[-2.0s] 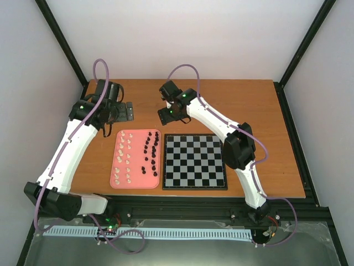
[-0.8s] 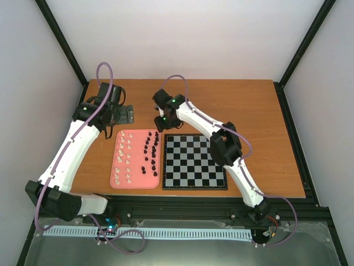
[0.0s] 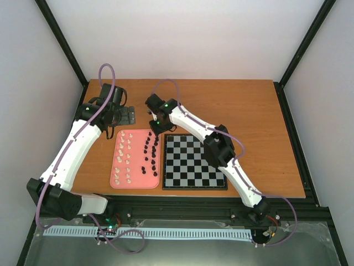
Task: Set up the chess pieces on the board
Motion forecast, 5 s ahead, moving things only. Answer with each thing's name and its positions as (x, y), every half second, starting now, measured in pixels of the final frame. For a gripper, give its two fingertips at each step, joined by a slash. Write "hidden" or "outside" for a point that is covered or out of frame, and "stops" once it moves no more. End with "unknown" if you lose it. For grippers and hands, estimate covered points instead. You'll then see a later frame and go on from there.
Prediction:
black chess piece: (157, 134) (157, 134) (157, 134) (157, 134) (157, 134) hidden hidden hidden (215, 136) stops
robot's right gripper: (154, 133)/(162, 130) (154, 133)/(160, 130) (153, 133)/(159, 131) (154, 134)/(158, 132) (155, 134)/(157, 132) (155, 133)/(156, 132) (165, 120)/(167, 120) (206, 131)/(208, 131) (215, 134)/(217, 134) stops

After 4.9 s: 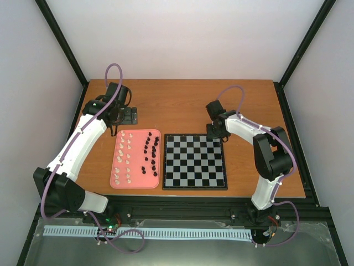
robot's right gripper: (215, 135)/(217, 134) (215, 135)/(217, 135) (215, 136)/(218, 135) (211, 136)/(220, 135) (189, 114)/(199, 113) (159, 131)/(167, 128) (151, 136)/(159, 133) (152, 137)/(159, 135) (152, 140)/(158, 137) stops

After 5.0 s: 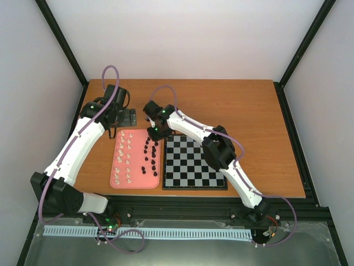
black pawn: (148, 139) (148, 139) (148, 139) (147, 139) (135, 140) stops
robot's right gripper: (153, 141)/(158, 139) (153, 138)/(156, 137) (153, 138)/(157, 137) (154, 140)/(157, 139) (155, 139)/(156, 139) (153, 139)/(158, 137) (147, 136)/(153, 133) (148, 140)/(154, 137) (150, 140)/(153, 139) (152, 139)/(155, 137) (153, 122)/(156, 121)

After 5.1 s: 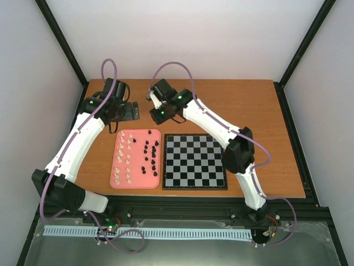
black chess piece: hidden hidden hidden hidden hidden (165, 112) (163, 112) (193, 131) hidden hidden hidden
robot's left gripper: (114, 114)/(137, 112) (143, 111)/(156, 106) (157, 115)/(165, 109) (164, 112)/(168, 108) (166, 109)/(167, 108) (166, 109)/(166, 108) (164, 107)/(164, 107) (195, 127)/(195, 127) (213, 139)/(213, 139) (219, 140)/(220, 140) (223, 139)/(224, 139)
robot's right gripper: (154, 119)/(157, 117) (161, 119)/(165, 117) (164, 116)/(167, 114) (164, 115)/(168, 113) (165, 115)/(168, 113) (163, 115)/(173, 109) (185, 103)/(203, 97) (212, 112)/(235, 112) (235, 118)/(257, 124) (240, 121)/(261, 127) (239, 121)/(260, 127)

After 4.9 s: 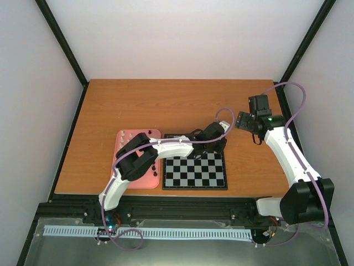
robot's left gripper: (223, 140)/(224, 140) (219, 138)/(220, 139) (219, 136)/(220, 137) (218, 138)/(219, 139) (215, 139)/(219, 141) (211, 131)/(226, 140) (194, 121)/(213, 131) (151, 114)/(172, 118) (150, 119)/(170, 123) stops
robot's right gripper: (239, 120)/(260, 127) (239, 123)/(260, 129) (239, 124)/(260, 130) (239, 126)/(260, 132) (239, 127)/(260, 132) (239, 125)/(260, 131) (235, 127)/(256, 132) (219, 134)/(239, 136) (212, 138)/(231, 138) (211, 142)/(230, 142) (212, 143)/(231, 142)

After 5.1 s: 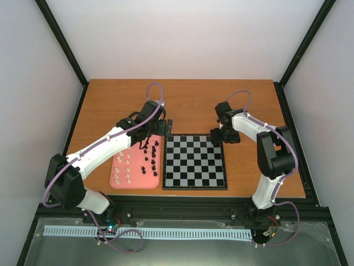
robot's left gripper: (149, 120)/(170, 125) (149, 120)/(170, 125) (149, 121)/(169, 126) (124, 113)/(145, 109) (112, 113)/(134, 107) (111, 116)/(133, 110) (111, 118)/(133, 113) stops
robot's right gripper: (213, 143)/(232, 142) (214, 143)/(233, 141) (210, 133)/(229, 132) (188, 121)/(207, 118) (155, 133)/(166, 128) (154, 143)/(161, 139) (153, 145)/(160, 141) (153, 145)/(159, 142) (155, 144)/(158, 143) (155, 142)/(155, 142) (159, 137)/(159, 136)

